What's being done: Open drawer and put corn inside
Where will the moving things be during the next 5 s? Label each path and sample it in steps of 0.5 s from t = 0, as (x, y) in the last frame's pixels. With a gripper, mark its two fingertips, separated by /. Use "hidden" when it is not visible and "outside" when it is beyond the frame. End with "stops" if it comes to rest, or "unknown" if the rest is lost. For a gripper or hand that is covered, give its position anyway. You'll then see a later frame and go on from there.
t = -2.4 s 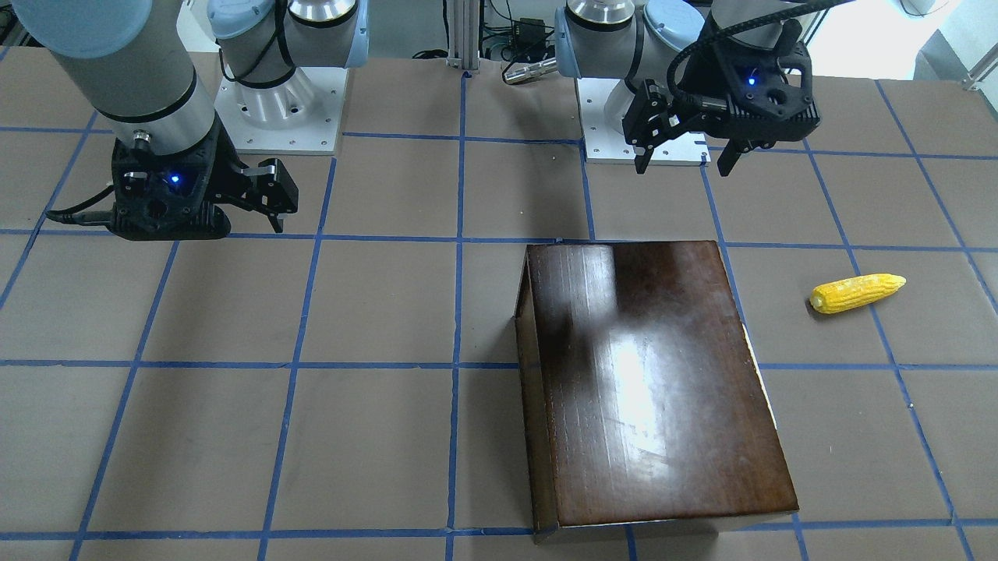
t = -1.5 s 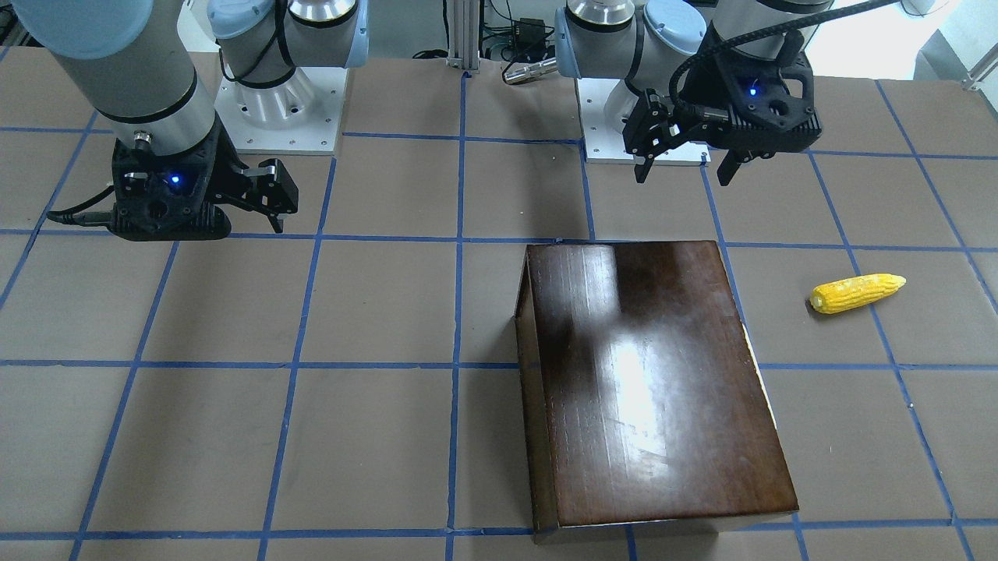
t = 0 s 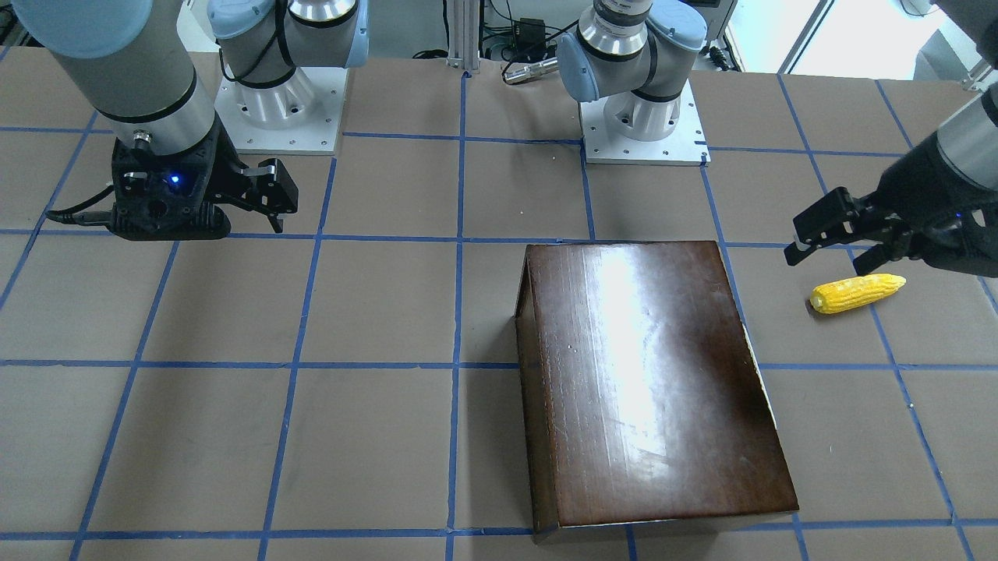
wooden drawer: hidden hidden hidden hidden hidden hidden hidden hidden (685, 379) (699, 379) (713, 379)
robot's left gripper: (861, 284)/(800, 272) (853, 340)/(800, 327) (829, 377)/(782, 363) (804, 393)/(762, 379) (789, 395)/(749, 382) (784, 399)/(744, 386) (785, 398)/(745, 387) (797, 397)/(754, 387) (813, 397)/(767, 388) (824, 398)/(777, 389) (841, 396)/(795, 388)

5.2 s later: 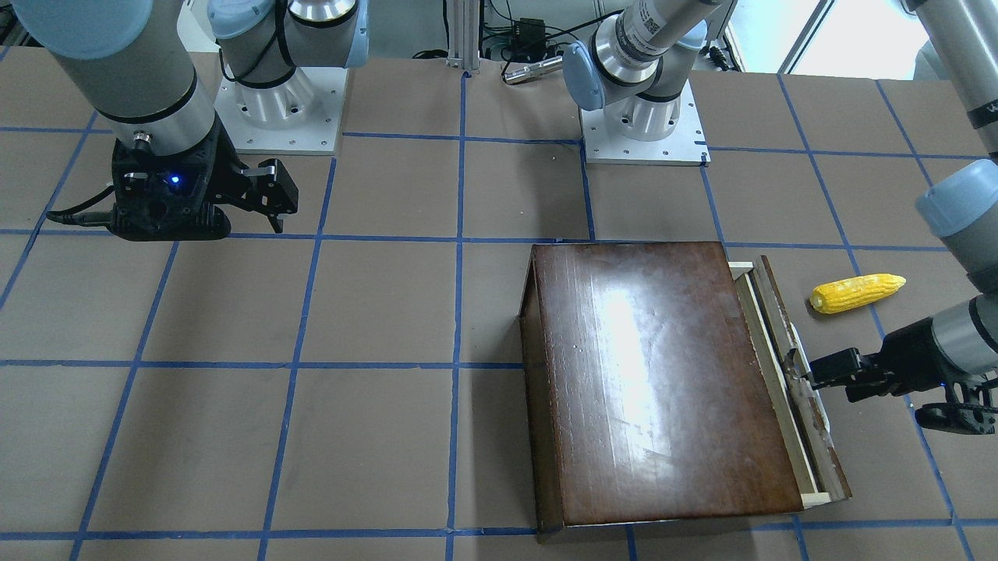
wooden drawer: (717, 379) (727, 379) (741, 379) (755, 379) stops
robot's left gripper: (843, 395)/(797, 388) (862, 390)/(818, 384) (879, 385)/(836, 380) (891, 373)/(846, 367) (924, 331)/(867, 316) (895, 290)/(846, 257) (887, 278)/(846, 238) (874, 287)/(841, 246) (878, 309)/(849, 267) (870, 316)/(843, 273) (864, 321)/(838, 280)

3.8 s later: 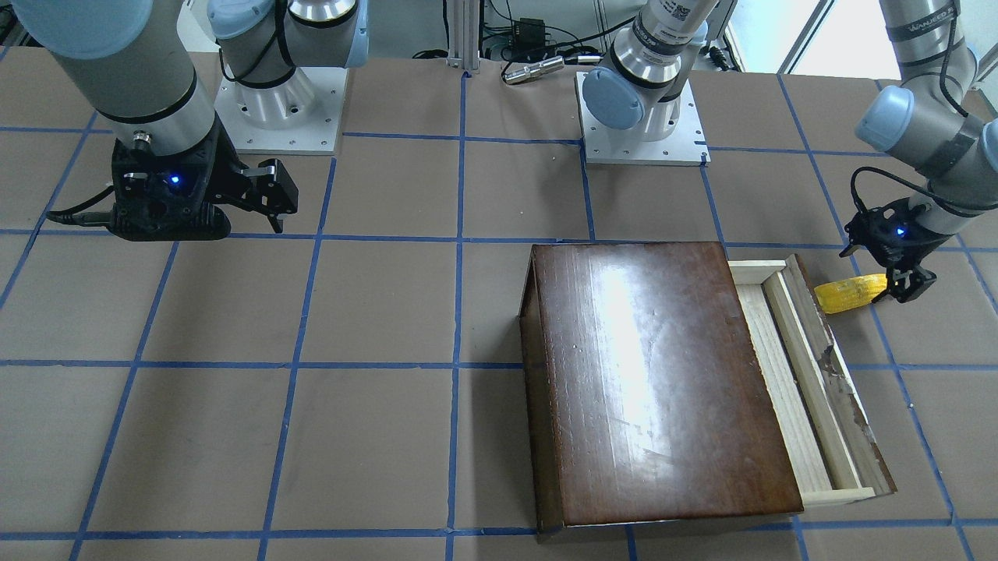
yellow corn cob: (856, 293) (856, 293) (856, 293) (858, 297) (861, 303) (886, 295) (914, 285) (926, 283) (882, 309) (846, 336) (827, 364)
robot's left gripper: (873, 300)/(843, 259) (873, 315)/(846, 273) (865, 317)/(839, 275) (861, 323)/(838, 287) (854, 320)/(842, 302) (886, 312)/(874, 300) (909, 298)/(892, 288) (930, 289)/(909, 280) (876, 317)/(855, 313) (841, 354)/(821, 354) (822, 379)/(802, 380)

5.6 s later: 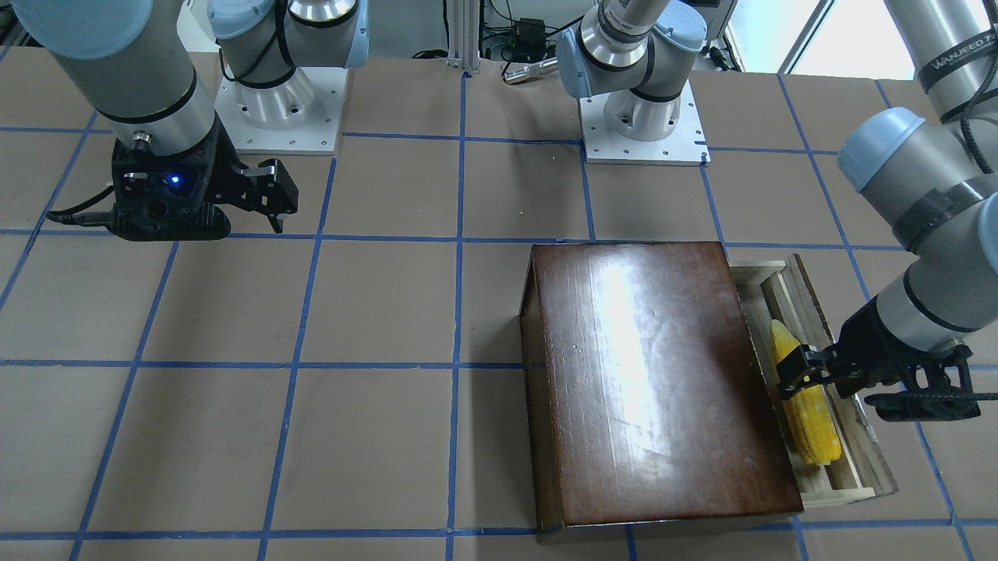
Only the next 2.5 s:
robot's left gripper: (833, 392)/(784, 393) (856, 384)/(790, 385) (855, 335)/(780, 333) (777, 257)/(695, 251) (749, 207)/(668, 200) (748, 209)/(668, 202)

